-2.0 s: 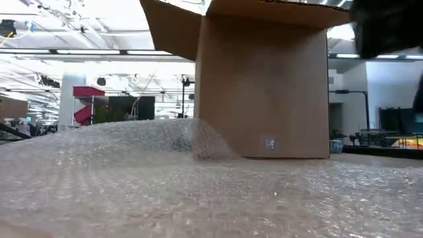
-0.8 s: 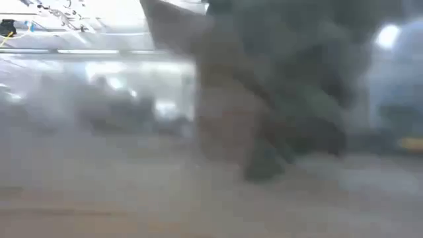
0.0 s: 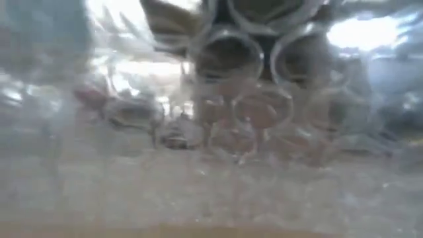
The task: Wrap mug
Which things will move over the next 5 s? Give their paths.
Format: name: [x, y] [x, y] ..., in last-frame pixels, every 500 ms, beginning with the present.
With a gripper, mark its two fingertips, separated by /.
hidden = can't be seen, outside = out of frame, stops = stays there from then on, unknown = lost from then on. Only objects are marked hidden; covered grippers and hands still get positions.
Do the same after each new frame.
green patterned mug: [41, 26] [114, 94] [106, 110] [110, 108] [114, 106] [131, 104] [147, 104] [153, 106] stops
bubble wrap sheet: [211, 122] [211, 122] [211, 122] [211, 125] [211, 127] [218, 142] [216, 175] [223, 163] [225, 159] stops
left gripper: outside [119, 61]/[122, 56] [109, 96]/[112, 87] [117, 91]/[118, 82] [126, 85]/[125, 77] [150, 79]/[142, 72] [169, 77]/[157, 71] [167, 31]/[147, 45] outside outside outside

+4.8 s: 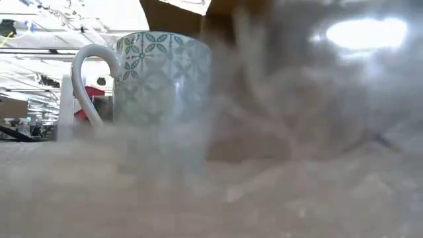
bubble wrap sheet: [225, 159] [225, 159] [225, 159] [225, 159] [217, 163] [207, 153] [202, 135] [202, 130] [203, 126] [209, 123] [211, 119]
left gripper: outside [46, 67]/[61, 63] [50, 121]/[64, 118] [46, 146]/[67, 144] [67, 118]/[80, 116] outside outside outside [197, 29]/[212, 27] [268, 59]/[288, 58] outside

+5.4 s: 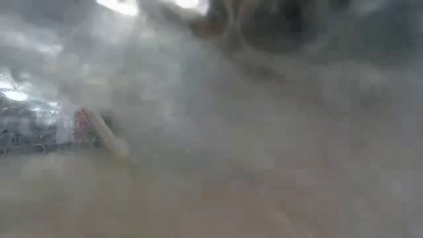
green patterned mug: [155, 106] [195, 106] [218, 106] [222, 106] [222, 106] [222, 106] [225, 106] [240, 106] stops
bubble wrap sheet: [211, 119] [211, 119] [211, 119] [211, 119] [211, 119] [211, 119] [223, 119] [282, 116] [294, 116] stops
right gripper: outside [362, 180]/[377, 178] outside outside outside [391, 121]/[409, 119] [351, 94]/[374, 97] [323, 51]/[343, 52] [333, 51]/[353, 51] outside outside

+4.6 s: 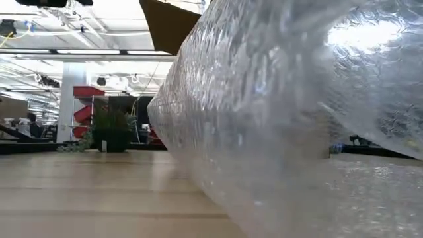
green patterned mug: [243, 106] [243, 106] [247, 106] [247, 108] [248, 110] [251, 111] [256, 111] [260, 112] [262, 112] [263, 113] [266, 113]
bubble wrap sheet: [294, 116] [294, 116] [303, 115] [302, 113] [302, 112] [305, 110] [308, 110] [310, 109] [312, 110] stops
left gripper: outside outside [264, 37]/[275, 34] [263, 33]/[274, 30] [261, 34]/[273, 31] [254, 47]/[268, 44] [267, 42]/[280, 39] [254, 57]/[267, 54] [263, 46]/[276, 44] [262, 50]/[275, 47] [263, 64]/[277, 61]

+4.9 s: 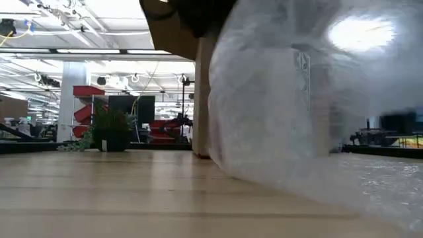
green patterned mug: [266, 113] [264, 113] [262, 113] [261, 112] [264, 112] [267, 113] [271, 114] [273, 114] [274, 114] [275, 114] [278, 114]
bubble wrap sheet: [315, 109] [312, 108] [310, 107] [308, 106] [307, 107] [309, 108] [316, 111] [316, 109] [317, 108] stops
left gripper: [264, 63]/[278, 59] [259, 68]/[272, 65] [254, 73]/[267, 70] [252, 68]/[266, 65] [256, 48]/[269, 46] [260, 43]/[273, 41] [271, 65]/[283, 62] [275, 49]/[287, 46] [270, 61]/[282, 59] [266, 74]/[278, 71] [280, 57]/[292, 54]

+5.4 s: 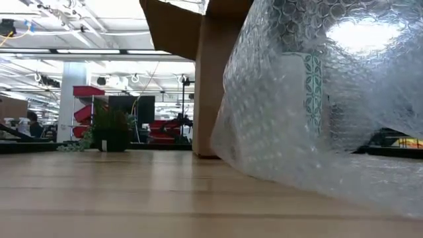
bubble wrap sheet: [321, 107] [322, 108] [324, 109] [324, 110] [321, 111] [320, 111] [320, 111] [320, 110] [310, 111] [295, 115] [295, 117]
left gripper: [291, 43]/[303, 40] [284, 65]/[296, 62] [305, 51]/[316, 48] [306, 57]/[317, 54] [291, 81]/[303, 78] outside outside outside outside outside outside
right gripper: outside outside outside outside outside outside outside [403, 56]/[415, 63] [351, 26]/[364, 33] [285, 34]/[299, 36] [295, 54]/[310, 56]

